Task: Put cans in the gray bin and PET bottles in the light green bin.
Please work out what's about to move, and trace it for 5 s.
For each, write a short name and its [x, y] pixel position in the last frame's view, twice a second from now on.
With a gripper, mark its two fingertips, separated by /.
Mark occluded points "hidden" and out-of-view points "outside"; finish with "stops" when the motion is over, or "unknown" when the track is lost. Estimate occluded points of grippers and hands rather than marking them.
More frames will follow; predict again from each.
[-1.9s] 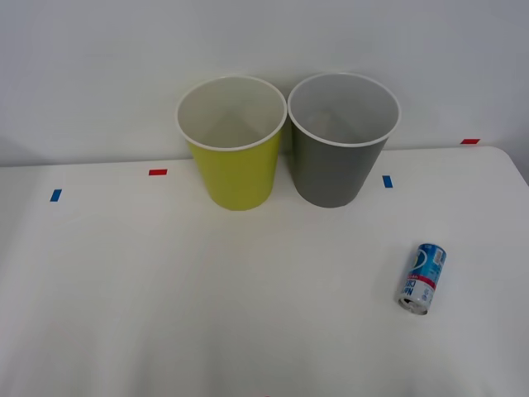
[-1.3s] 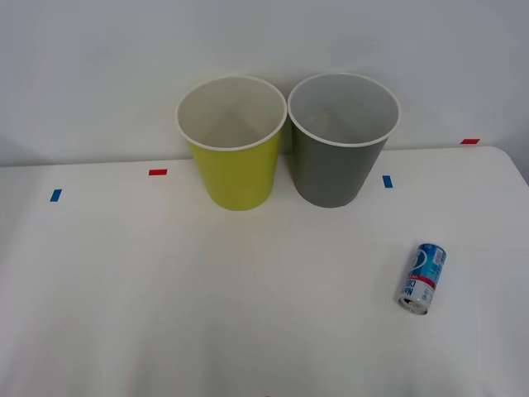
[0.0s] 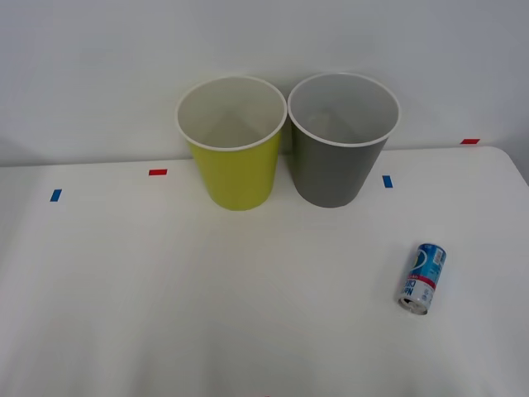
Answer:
robot's right gripper: outside outside outside outside [445, 365]/[515, 378] [441, 332]/[513, 349] [443, 315]/[515, 335] [443, 322]/[514, 346] [437, 309]/[503, 336] [438, 271]/[502, 297] [436, 261]/[497, 283]

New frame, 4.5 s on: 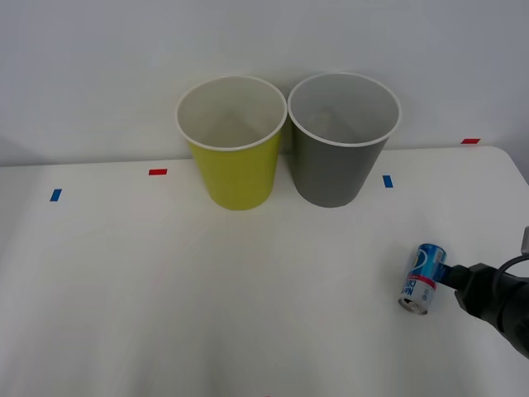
blue and white soda can: [422, 279] [422, 279] [422, 279] [422, 279] [422, 279] [422, 279] [422, 279] [423, 279] [425, 276] [424, 262] [423, 248]
robot's right gripper: [438, 269]/[501, 294] [434, 260]/[495, 281] [433, 249]/[490, 267] [423, 253]/[477, 274] [416, 255]/[468, 277] [412, 257]/[461, 282] [403, 257]/[449, 284] [411, 259]/[433, 273] [424, 265]/[425, 266] [409, 248]/[410, 248] [408, 230]/[409, 230]

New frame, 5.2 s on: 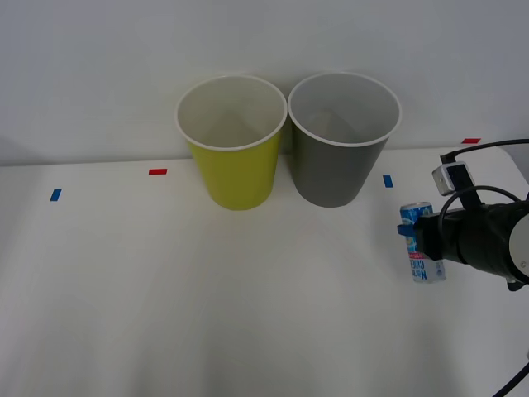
blue and white soda can: [423, 242] [411, 211] [398, 180] [387, 147] [384, 88] [390, 47] [385, 42] [376, 39] [366, 46] [364, 41] [360, 55]
robot's right gripper: [409, 225]/[409, 225] [388, 202]/[389, 202] [378, 171]/[379, 170] [371, 125]/[372, 125] [370, 62]/[371, 62] [377, 16]/[378, 16] [375, 13]/[376, 13] [366, 13]/[366, 13] [358, 23]/[359, 23] [356, 13]/[357, 12] [354, 7]/[367, 4]

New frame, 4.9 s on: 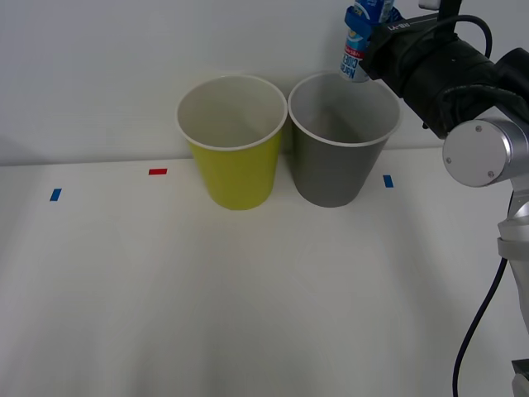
blue and white soda can: [365, 34] [346, 113] hidden hidden hidden hidden hidden hidden hidden hidden hidden
robot's right gripper: [358, 6]/[361, 5] [338, 11]/[386, 1] [339, 9]/outside [357, 13]/[420, 5] [389, 79]/[456, 68] [433, 166]/[495, 171] [443, 177]/[510, 175] [432, 180]/[502, 178] [427, 225]/[500, 212] [432, 268]/[502, 260] [447, 323]/[519, 313]

